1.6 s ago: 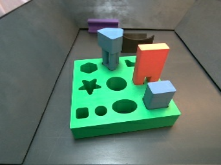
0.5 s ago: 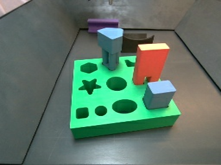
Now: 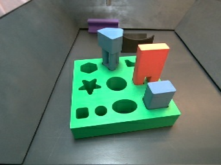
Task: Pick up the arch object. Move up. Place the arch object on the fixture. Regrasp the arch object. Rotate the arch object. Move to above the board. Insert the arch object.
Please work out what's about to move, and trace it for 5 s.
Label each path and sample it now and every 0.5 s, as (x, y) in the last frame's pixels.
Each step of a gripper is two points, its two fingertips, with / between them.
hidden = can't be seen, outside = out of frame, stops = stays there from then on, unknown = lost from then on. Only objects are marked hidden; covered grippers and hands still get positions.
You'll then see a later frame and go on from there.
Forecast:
gripper: (109, 5)/(93, 0) (106, 6)/outside (102, 6)/(99, 0) (99, 11)/(102, 4) (100, 11)/(103, 5) (99, 15)/(102, 9) (99, 22)/(102, 16) (102, 27)/(104, 20) (103, 34)/(105, 27) (100, 38)/(105, 31) (101, 40)/(106, 33)

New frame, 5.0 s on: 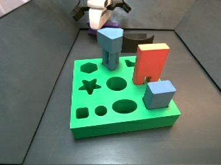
purple arch block: (103, 28) (102, 27) (102, 26) (102, 23) (102, 15) (102, 6) (102, 1) hidden hidden (115, 0) (130, 0)
gripper: (101, 40)/(106, 33) (103, 36)/(105, 33) (103, 35)/(105, 32) (103, 31)/(105, 28) (104, 23)/(106, 20) (104, 14)/(106, 12) (103, 4)/(106, 1) outside outside outside outside/(135, 0)

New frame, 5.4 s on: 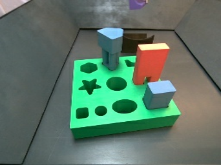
purple arch block: (137, 1) (141, 1) (139, 1) (139, 3) (139, 17) (139, 29) stops
gripper: (147, 3)/(136, 5) (147, 3)/(136, 5) (147, 4)/(136, 5) (144, 11)/(134, 11) (143, 30)/(133, 29) (142, 39)/(133, 39) (148, 39)/(128, 39) (152, 26)/(130, 26) (156, 11)/(133, 9) outside outside

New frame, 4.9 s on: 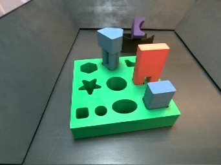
purple arch block: (138, 29) (138, 29) (138, 29) (138, 29) (138, 29) (138, 29) (138, 29) (138, 29) (136, 24) (128, 10) (117, 2)
gripper: outside outside outside outside outside outside (155, 11)/(131, 12) (152, 28)/(130, 29) (142, 26)/(132, 27) (134, 7)/(123, 8) outside

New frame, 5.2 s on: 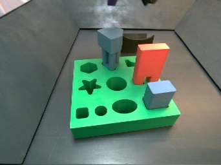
purple arch block: (112, 0) (99, 0) (100, 2) (101, 4) (102, 9) (101, 16) (102, 30) stops
gripper: outside outside outside outside outside (105, 2)/(94, 2) (106, 21)/(96, 20) (106, 22)/(96, 22) (106, 22)/(96, 22) (113, 13)/(90, 13) (112, 1)/(88, 1)

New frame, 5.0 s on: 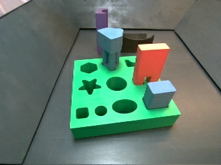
purple arch block: (102, 31) (102, 31) (102, 31) (102, 31) (102, 31) (102, 31) (102, 29) (102, 20) (102, 11) (103, 4) (105, 2)
gripper: (112, 1)/(88, 1) (111, 2)/outside (109, 3)/outside (106, 3)/outside (101, 4)/outside (99, 9)/(100, 3) (100, 26)/(100, 19) (101, 19)/(101, 16) (100, 1)/outside outside outside

